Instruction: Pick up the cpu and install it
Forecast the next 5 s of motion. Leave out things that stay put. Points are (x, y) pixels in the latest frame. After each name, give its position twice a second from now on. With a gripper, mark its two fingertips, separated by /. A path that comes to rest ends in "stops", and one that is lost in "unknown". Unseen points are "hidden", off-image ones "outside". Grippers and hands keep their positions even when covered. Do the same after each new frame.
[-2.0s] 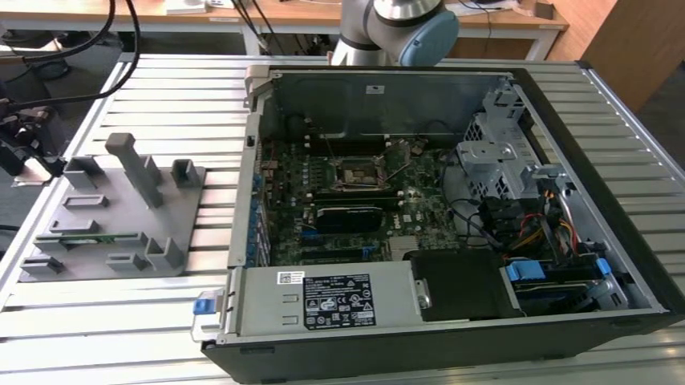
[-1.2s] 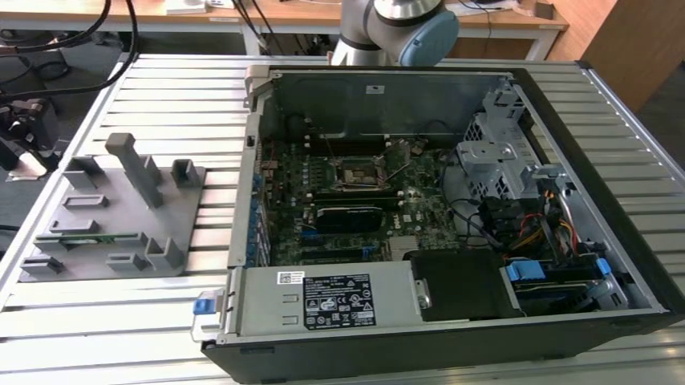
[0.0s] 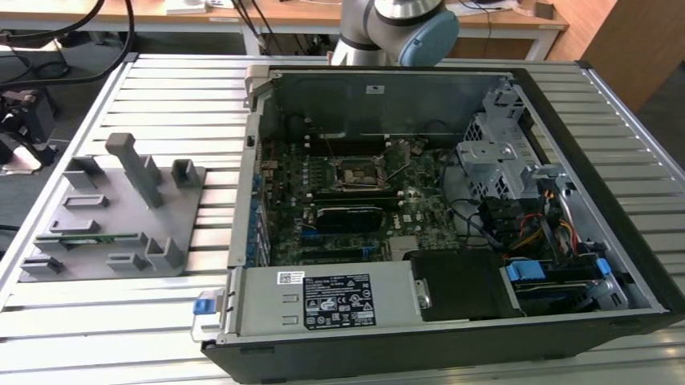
square CPU chip: (20, 160) (18, 159) (16, 156) (13, 152) (9, 148) (5, 143) (2, 138) (1, 133) (0, 128) hidden hidden
gripper: (61, 170)/(27, 170) (60, 169)/(26, 169) (58, 166)/(23, 166) (55, 163)/(20, 164) (51, 159)/(16, 159) (47, 155)/(12, 155) (43, 150)/(7, 150) (39, 145)/(1, 145) (34, 139)/outside (28, 133)/outside (23, 127)/outside

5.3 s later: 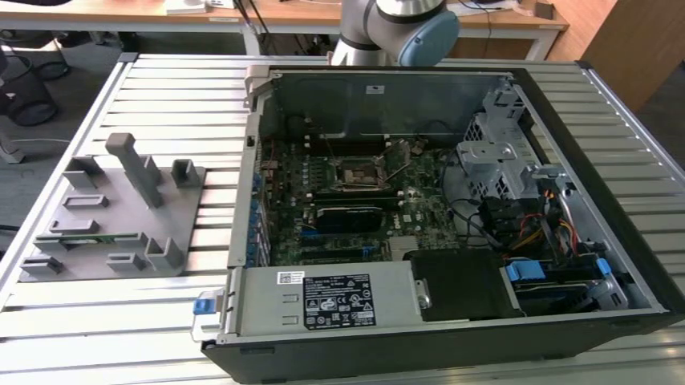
square CPU chip: hidden hidden hidden hidden hidden hidden (1, 94) (5, 93) (13, 93) (21, 93) (29, 93)
gripper: (20, 124)/outside (16, 119)/outside (11, 113)/outside (9, 110)/outside (15, 110)/outside (27, 110)/outside (38, 110)/outside (48, 110)/(7, 110) (57, 110)/(16, 109) (66, 109)/(25, 109) (73, 109)/(33, 109)

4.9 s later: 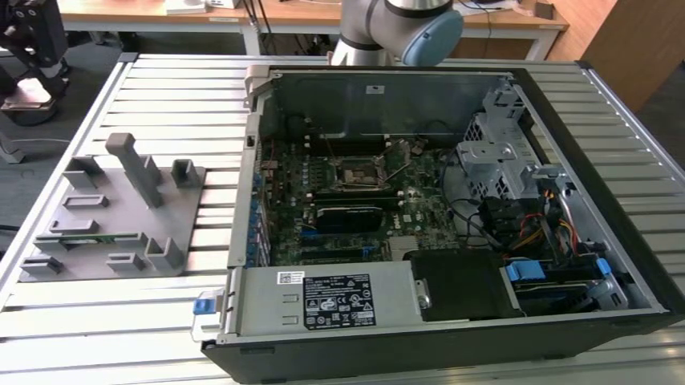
square CPU chip: (28, 93) (35, 93) (43, 93) (50, 93) (57, 93) (63, 93) (69, 93) (75, 93) (83, 93) (90, 93) (97, 93)
gripper: (72, 109)/(31, 109) (79, 109)/(39, 109) (86, 109)/(46, 109) (92, 109)/(52, 109) (98, 109)/(58, 109) (104, 109)/(64, 109) (109, 109)/(70, 109) (115, 109)/(75, 108) (122, 109)/(82, 108) (128, 108)/(89, 108) (134, 108)/(95, 108)

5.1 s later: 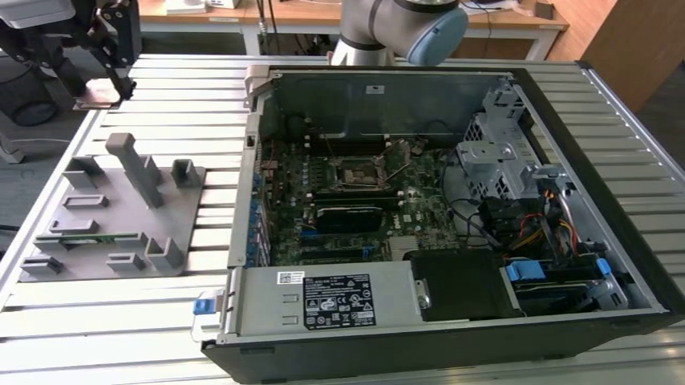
square CPU chip: (98, 93) (107, 93) (113, 93) (120, 93) (125, 93) (133, 93) (139, 93) (144, 93) (150, 93) (158, 93) (165, 93)
gripper: (136, 108)/(96, 108) (142, 108)/(102, 108) (148, 108)/(109, 108) (154, 108)/(115, 108) (159, 108)/(120, 108) (165, 108)/(126, 108) (171, 108)/(132, 108) (177, 108)/(138, 108) (182, 108)/(143, 108) (189, 108)/(151, 107) (195, 108)/(157, 107)

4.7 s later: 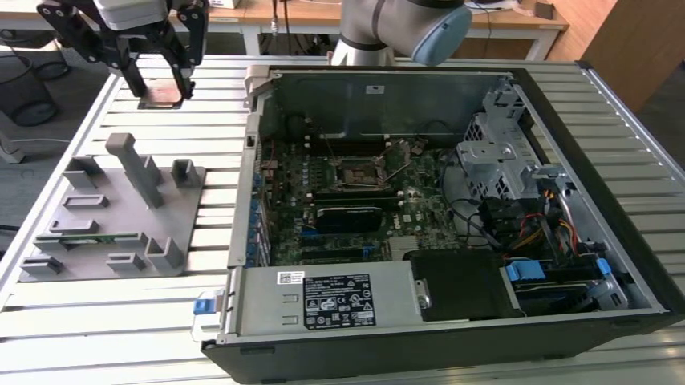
square CPU chip: (161, 93) (167, 93) (176, 93) (186, 93) (197, 93) (208, 93) (219, 93) (232, 93) (244, 93) (257, 93) (270, 93)
gripper: (192, 108)/(153, 107) (198, 107)/(159, 107) (205, 107)/(166, 107) (215, 107)/(177, 107) (225, 107)/(187, 107) (235, 107)/(197, 107) (246, 107)/(208, 107) (257, 107)/(220, 106) (269, 107)/(232, 106) (280, 106)/(243, 106) (292, 106)/(255, 106)

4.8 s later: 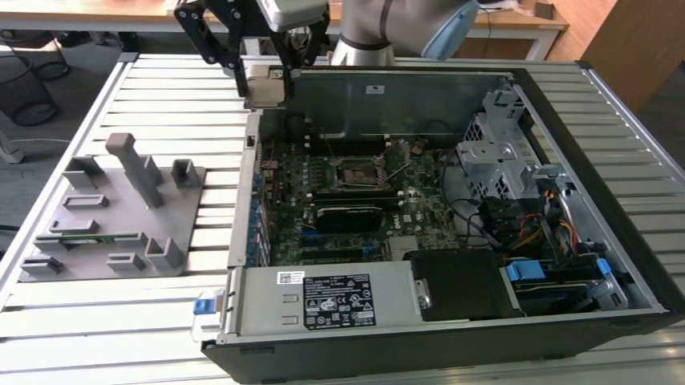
square CPU chip: (265, 93) (277, 92) (288, 91) (300, 90) (309, 89) (317, 88) (323, 86) (328, 86) (334, 86) (343, 86) (352, 87)
gripper: (287, 106)/(251, 106) (298, 106)/(262, 106) (309, 105)/(272, 104) (319, 102)/(283, 102) (329, 101)/(293, 101) (335, 101)/(300, 100) (341, 99)/(307, 99) (346, 98)/(311, 98) (351, 98)/(316, 98) (359, 99)/(324, 98) (369, 99)/(334, 99)

